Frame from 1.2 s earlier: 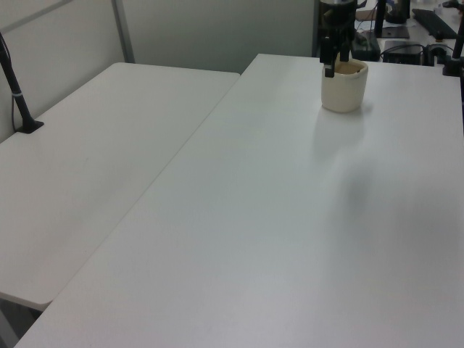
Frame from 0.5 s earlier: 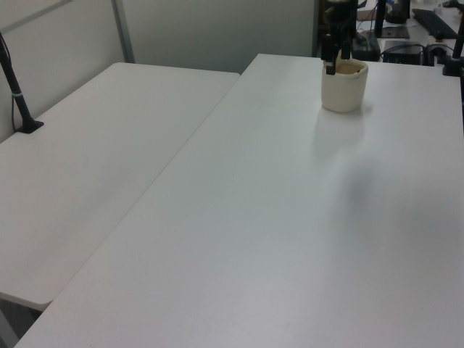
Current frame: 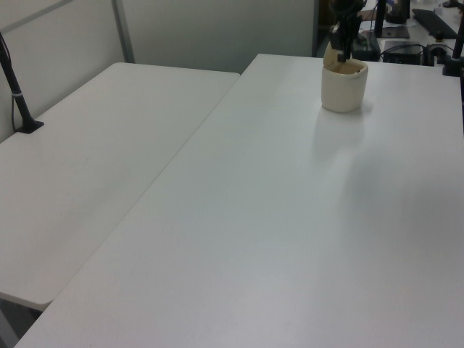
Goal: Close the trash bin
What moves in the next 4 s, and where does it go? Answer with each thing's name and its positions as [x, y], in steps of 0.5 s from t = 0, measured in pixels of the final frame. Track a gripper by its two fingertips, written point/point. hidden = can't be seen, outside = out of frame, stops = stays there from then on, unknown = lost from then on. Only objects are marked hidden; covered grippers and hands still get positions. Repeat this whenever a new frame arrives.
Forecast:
cream trash bin lid: [336, 49] [336, 49] [336, 49] [336, 49] [336, 49] [343, 53] [344, 65] stops
gripper: [345, 60]/[341, 64] [349, 40]/[348, 41] [339, 46]/[339, 46] [325, 16]/[325, 16] [328, 27]/[328, 27] [342, 48]/[342, 48] [351, 63]/[350, 63] [351, 67]/[351, 67] [354, 59]/[351, 60]

